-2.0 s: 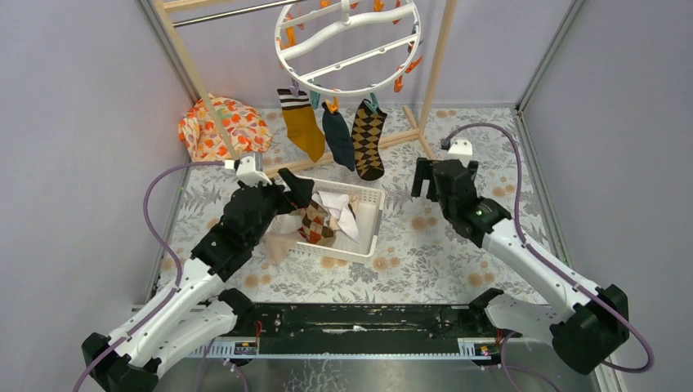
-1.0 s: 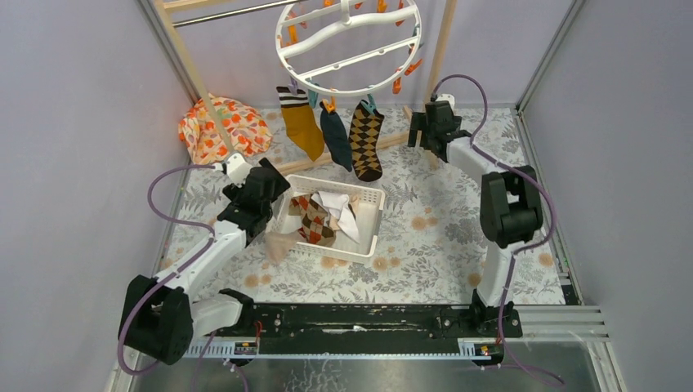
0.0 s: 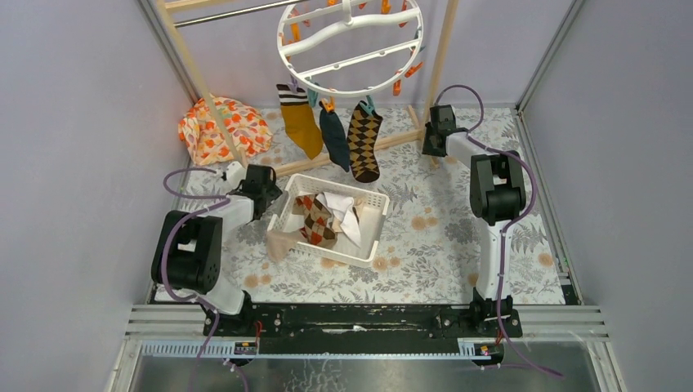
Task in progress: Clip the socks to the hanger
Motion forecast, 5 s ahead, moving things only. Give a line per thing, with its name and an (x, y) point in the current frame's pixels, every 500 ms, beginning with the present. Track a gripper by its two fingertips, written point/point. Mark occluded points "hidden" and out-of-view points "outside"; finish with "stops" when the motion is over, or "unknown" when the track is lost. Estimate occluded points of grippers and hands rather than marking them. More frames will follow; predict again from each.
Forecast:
white round clip hanger: (351, 42) (344, 43) (358, 54) (360, 56) (361, 57) (363, 59) (364, 61) (365, 62) stops
wooden rack with metal rail: (316, 80) (316, 82) (336, 89) (339, 90) (340, 92) (342, 93) stops
mustard sock with striped cuff: (300, 121) (296, 120) (305, 129) (310, 134) (315, 138) (320, 143) (325, 148) stops
dark blue sock: (335, 136) (329, 135) (340, 146) (345, 149) (349, 153) (354, 156) (359, 159) (362, 162) (358, 163) (354, 164) (349, 166)
brown and tan argyle sock: (364, 143) (360, 143) (370, 151) (375, 154) (379, 156) (383, 158) (388, 160) (390, 162) (385, 164) (381, 167) (376, 169)
left gripper: (272, 175)/(279, 194) (269, 170)/(276, 190) (267, 165)/(274, 182) (280, 155)/(290, 172) (293, 146)/(306, 162) (306, 136)/(322, 153) (319, 127)/(338, 143) (329, 119)/(350, 135) (327, 117)/(349, 134) stops
right gripper: (424, 153)/(435, 156) (427, 162)/(439, 165) (434, 185)/(446, 189) (434, 168)/(445, 175) (433, 150)/(445, 161) (432, 132)/(444, 147) (432, 114)/(443, 132) (431, 101)/(443, 122) stops

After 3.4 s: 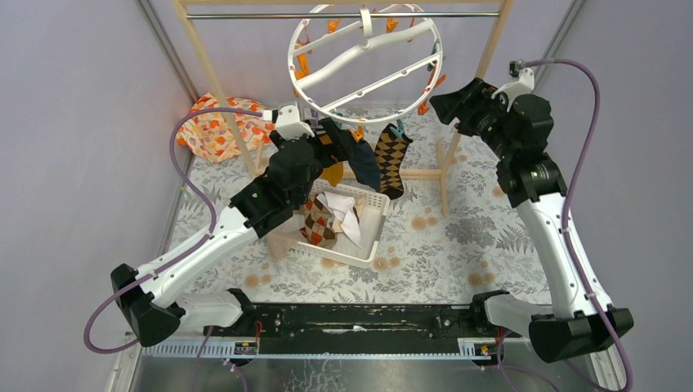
white round clip hanger: (365, 62) (366, 63) (367, 64) (368, 66) (369, 67) (370, 68) (371, 70) (372, 71) stops
mustard sock with striped cuff: (329, 152) (328, 151) (326, 151) (324, 151) (323, 151) (321, 151) (319, 150) (318, 150) stops
dark blue sock: (363, 161) (359, 163) (354, 164) (350, 166) (346, 167) (342, 168) (338, 170) (334, 171) (330, 173) (326, 174) (321, 175)
brown and tan argyle sock: (391, 161) (386, 164) (382, 166) (377, 169) (372, 171) (368, 174) (363, 176) (358, 179) (354, 182) (349, 184) (344, 187)
left gripper: (329, 119)/(351, 135) (327, 118)/(349, 134) (325, 116)/(348, 132) (323, 114)/(346, 131) (321, 113)/(345, 129) (319, 111)/(343, 128) (317, 109)/(342, 126) (315, 108)/(340, 125) (313, 106)/(339, 123) stops
right gripper: (431, 101)/(443, 121) (429, 101)/(442, 123) (428, 102)/(442, 125) (426, 102)/(441, 126) (424, 103)/(441, 128) (422, 103)/(440, 130) (421, 104)/(440, 132) (419, 104)/(439, 133) stops

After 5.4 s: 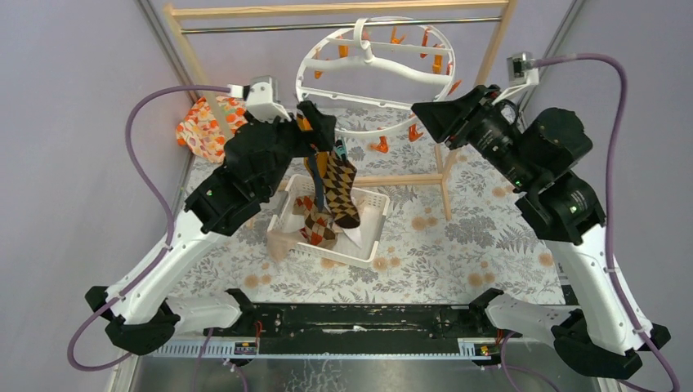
mustard sock with striped cuff: (312, 149) (314, 143) (316, 136) (318, 129) (320, 123) (321, 116) (323, 109) (325, 103) (327, 96) (329, 90) (331, 83)
dark blue sock: (318, 177) (317, 169) (316, 161) (314, 154) (313, 146) (312, 139) (310, 131) (309, 124) (308, 116) (307, 108) (305, 101)
brown and tan argyle sock: (341, 188) (337, 183) (332, 178) (328, 173) (324, 168) (319, 163) (315, 158) (311, 152) (306, 147) (302, 142) (298, 137)
left gripper: (307, 102)/(335, 119) (302, 104)/(329, 120) (296, 106)/(324, 121) (291, 108)/(319, 122) (285, 109)/(314, 122) (280, 111)/(308, 123) (274, 113)/(303, 124) (269, 115)/(298, 125) (263, 117)/(293, 126) (258, 119)/(287, 126) (252, 121)/(282, 127)
right gripper: (413, 106)/(437, 140) (410, 108)/(435, 141) (408, 110)/(432, 142) (405, 111)/(430, 143) (403, 113)/(427, 144) (400, 115)/(425, 145) (398, 116)/(422, 146) (396, 118)/(420, 147) (393, 120)/(417, 149) (391, 122)/(415, 150) (388, 123)/(412, 151)

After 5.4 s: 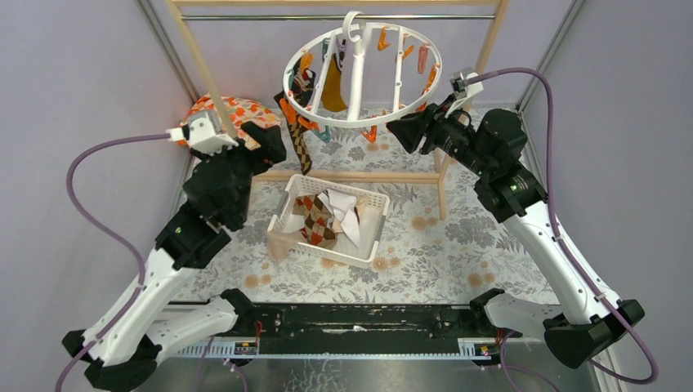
mustard sock with striped cuff: (332, 78) (334, 81) (336, 84) (338, 88) (340, 91) (342, 94) (344, 97) (346, 100) (348, 104) (350, 107) (352, 110)
dark blue sock: (304, 95) (307, 97) (309, 98) (312, 99) (314, 100) (317, 101) (320, 103) (322, 104) (325, 105) (327, 106) (330, 108)
left gripper: (248, 122)/(278, 128) (258, 123)/(287, 131) (268, 124)/(296, 133) (277, 125)/(305, 136) (287, 127)/(314, 139) (297, 128)/(323, 142) (307, 129)/(332, 145) (317, 130)/(340, 148) (327, 131)/(349, 150) (336, 132)/(358, 153) (346, 133)/(367, 156)
right gripper: (387, 125)/(410, 152) (386, 125)/(408, 152) (385, 125)/(406, 153) (384, 125)/(404, 154) (383, 125)/(402, 155) (382, 125)/(400, 155) (381, 126)/(399, 156) (380, 126)/(397, 157) (379, 126)/(395, 158) stops

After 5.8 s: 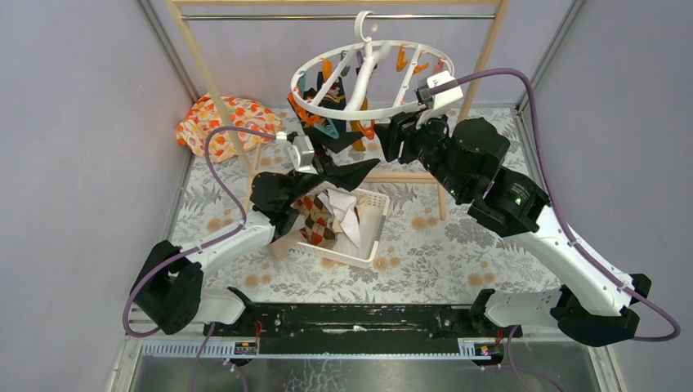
white round clip hanger: (372, 79) (370, 79) (370, 79) (371, 79) (372, 79) (367, 77) (364, 74) (357, 74) (352, 74) (346, 74) (340, 74)
mustard sock with striped cuff: (355, 115) (368, 93) (367, 92) (367, 93) (366, 94) (359, 88) (348, 83) (337, 83) (326, 84) (319, 85) (312, 87)
dark blue sock: (334, 109) (329, 103) (330, 103) (331, 103) (332, 103) (326, 100) (319, 99) (308, 100) (301, 100) (295, 101) (288, 103)
brown and tan argyle sock: (310, 130) (315, 126) (316, 126) (315, 125) (314, 125) (307, 121) (301, 118) (296, 115) (289, 116) (283, 118) (276, 120)
left gripper: (362, 134)/(380, 160) (355, 131)/(383, 153) (355, 129)/(382, 151) (360, 129)/(380, 143) (365, 129)/(378, 136) (366, 128)/(376, 135) (365, 127)/(375, 134) (367, 125)/(376, 133) stops
right gripper: (376, 127)/(388, 160) (379, 127)/(394, 162) (380, 127)/(395, 163) (380, 129)/(395, 165) (379, 131)/(394, 167) (373, 132)/(381, 166) (371, 126)/(375, 160) (364, 124)/(367, 157) (364, 123)/(369, 155) (367, 123)/(374, 154) (371, 123)/(379, 154)

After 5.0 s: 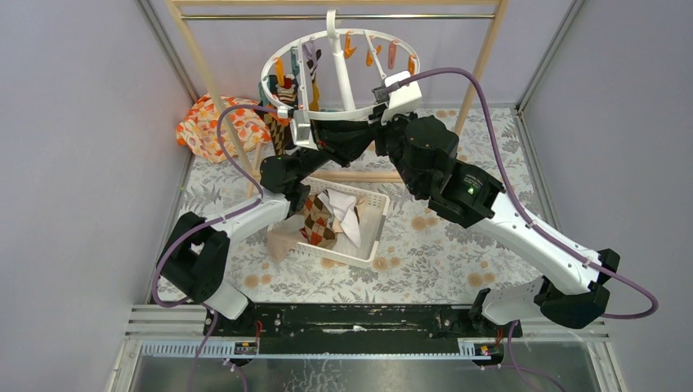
mustard sock with striped cuff: (312, 87) (313, 86) (315, 85) (316, 84) (318, 84) (319, 83) (321, 82) (322, 81) stops
dark blue sock: (288, 103) (289, 102) (290, 101) (292, 100) (293, 100) (294, 99) (295, 98) (296, 97) stops
brown and tan argyle sock: (276, 120) (278, 121) (279, 122) (281, 123) (282, 124) (284, 124) (286, 125) (287, 126) stops
left gripper: (368, 123)/(379, 130) (367, 131)/(378, 139) (365, 138)/(377, 147) (363, 145)/(376, 156) (362, 152)/(375, 165) (360, 159)/(374, 173) (359, 166)/(373, 182) (357, 173)/(372, 191) (356, 180)/(371, 199) (354, 187)/(370, 208) (352, 194)/(369, 217)
right gripper: (371, 123)/(379, 154) (372, 124)/(380, 154) (374, 124)/(382, 154) (375, 124)/(383, 155) (376, 125)/(385, 155) (377, 125)/(386, 155) (378, 125)/(388, 155) (379, 125)/(389, 156) stops

